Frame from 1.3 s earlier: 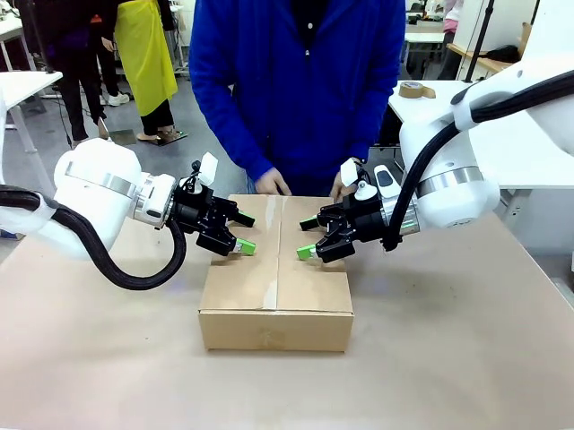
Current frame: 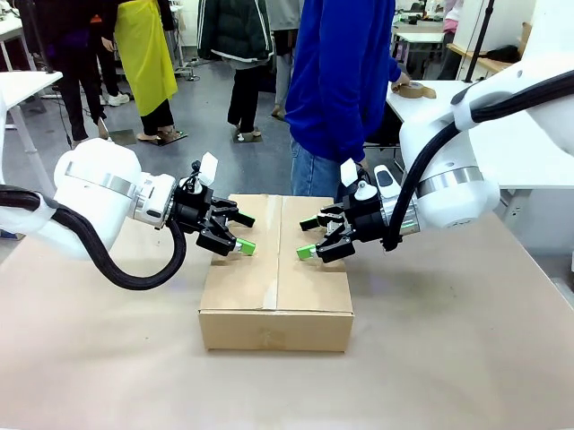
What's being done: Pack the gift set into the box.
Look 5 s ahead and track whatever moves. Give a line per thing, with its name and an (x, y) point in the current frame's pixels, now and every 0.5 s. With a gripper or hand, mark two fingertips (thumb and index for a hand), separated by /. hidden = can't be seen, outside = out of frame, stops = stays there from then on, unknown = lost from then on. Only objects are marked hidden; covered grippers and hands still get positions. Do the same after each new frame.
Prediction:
brown packing tape roll: (412, 90) (418, 94) (382, 126) (327, 143) (310, 151) (291, 166) (286, 173) (287, 172) (286, 172) stops
hand on the left: (368, 174)/(361, 185) (383, 160)/(380, 171) (378, 116)/(376, 133) (303, 118)/(302, 124) (276, 166)/(279, 174) (275, 291)/(269, 297) (270, 333)/(264, 337) (279, 332)/(269, 335) (313, 325)/(286, 333) (321, 306)/(289, 337) (314, 273)/(289, 326)
hand on the right: (394, 89)/(413, 84) (414, 90)/(427, 85) (369, 109)/(395, 115) (316, 120)/(326, 140) (305, 129)/(313, 146) (287, 151)/(302, 177) (284, 162)/(297, 191) (285, 164)/(297, 192) (282, 164)/(296, 193) (279, 164)/(294, 193) (278, 166)/(291, 197)

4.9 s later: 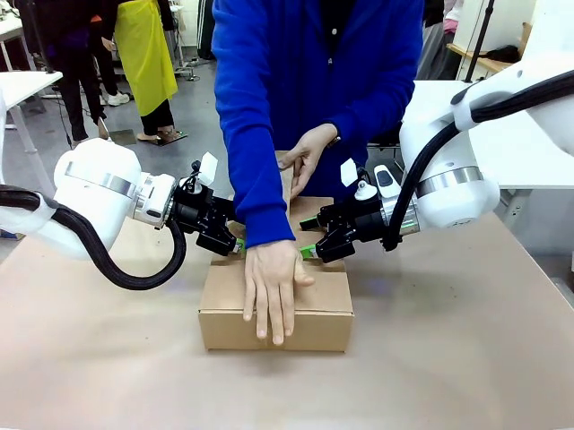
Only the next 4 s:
brown packing tape roll: (282, 172) (283, 173) (284, 176) (283, 182) (283, 194) hidden (322, 179) (347, 182) hidden
hand on the left: (315, 281)/(289, 335) (313, 237)/(290, 288) (315, 206)/(290, 249) (315, 205)/(290, 247) (315, 206)/(290, 246) (315, 193)/(292, 230) (310, 189)/(293, 206) (306, 193)/(294, 199) (278, 193)/(269, 205)
hand on the right: (278, 165)/(291, 197) (277, 168)/(291, 199) (281, 168)/(295, 199) (283, 167)/(293, 193) (283, 173)/(295, 196) (288, 182)/(297, 202) (305, 178)/(306, 189) (344, 171)/(348, 185) (356, 185)/(365, 199)
robot's left gripper: (254, 250)/(255, 224) (254, 250)/(255, 224) (254, 250)/(255, 224) (254, 250)/(255, 224) (254, 250)/(255, 224) (254, 250)/(255, 224) (254, 250)/(255, 224) (254, 250)/(255, 224) (242, 248)/(254, 225)

